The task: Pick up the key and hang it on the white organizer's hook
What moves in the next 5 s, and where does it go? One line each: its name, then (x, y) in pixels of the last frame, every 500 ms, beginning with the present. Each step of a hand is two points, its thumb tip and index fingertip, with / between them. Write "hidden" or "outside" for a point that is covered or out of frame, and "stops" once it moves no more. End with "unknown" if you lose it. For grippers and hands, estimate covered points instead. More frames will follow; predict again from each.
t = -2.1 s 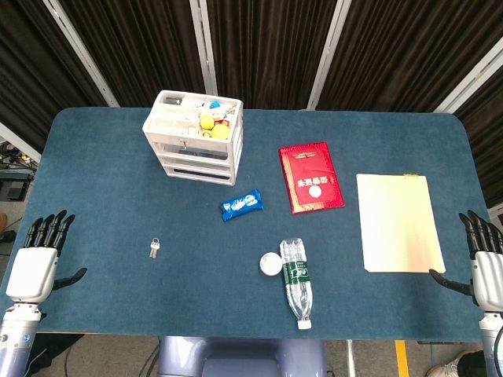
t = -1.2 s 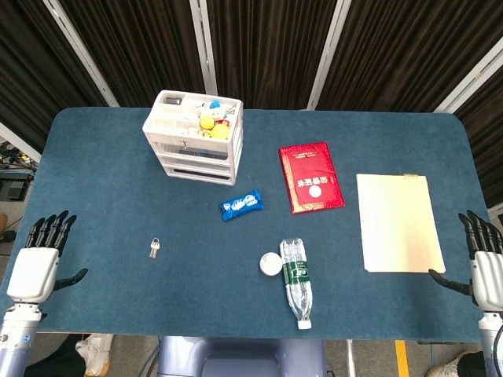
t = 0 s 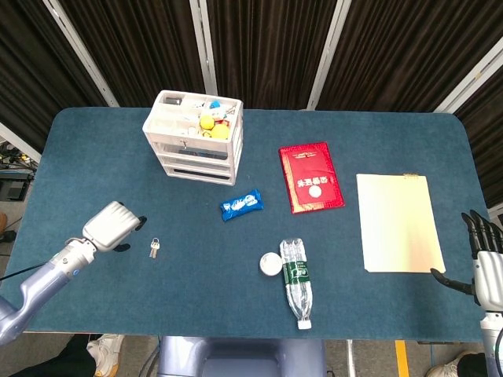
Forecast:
left robot hand: (130, 246)/(145, 221) (136, 240)/(149, 225) (145, 239)/(160, 221) (150, 242)/(166, 226) (150, 242)/(168, 228) (148, 242)/(167, 229) (152, 243)/(169, 231) (154, 243)/(169, 233) (155, 243)/(168, 234) (157, 243)/(168, 235) (159, 243)/(168, 236)

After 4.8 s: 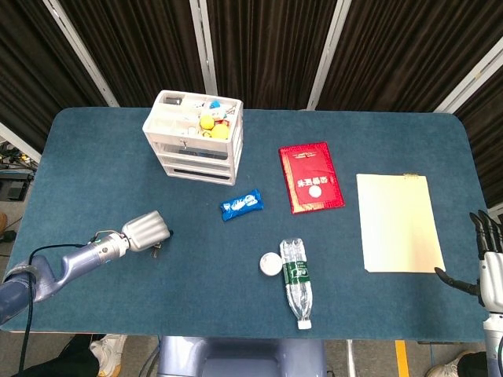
small silver keys on a ring: (156, 248) (158, 248) (158, 248) (157, 249) (158, 243) hidden hidden (184, 166) (184, 163) (183, 158) (182, 157)
left robot hand: (158, 243)/(168, 236) (160, 243)/(169, 236) (160, 244)/(169, 238) (160, 244)/(168, 239) (162, 238)/(172, 234) (170, 216)/(180, 213) (179, 185)/(188, 182) (183, 165)/(192, 159) (184, 157)/(192, 150) (184, 153)/(192, 145) (182, 151)/(190, 144)

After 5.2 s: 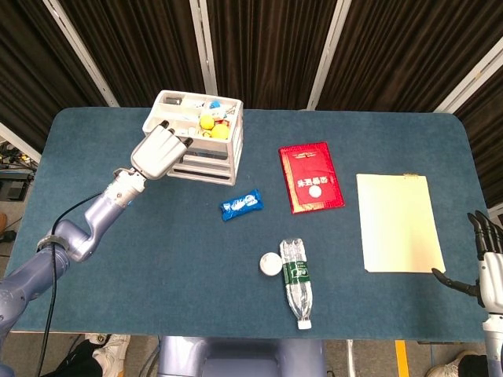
left robot hand: (182, 150)/(189, 144) (182, 149)/(189, 142) (182, 146)/(190, 138) (184, 145)/(191, 137) (186, 145)/(194, 137) (186, 145)/(194, 134) (187, 145)/(195, 132) (187, 145)/(195, 128) (187, 145)/(193, 125) (187, 145)/(192, 121) (189, 145)/(195, 119)

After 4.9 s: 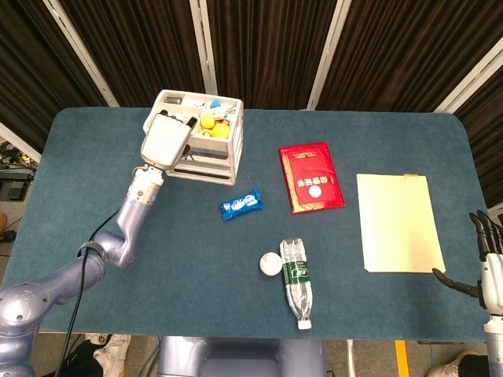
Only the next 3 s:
left robot hand: (189, 145)/(195, 119) (189, 145)/(194, 117) (191, 145)/(197, 116) (188, 147)/(195, 119) (185, 155)/(189, 125) (153, 187)/(149, 145) (114, 220)/(104, 164)

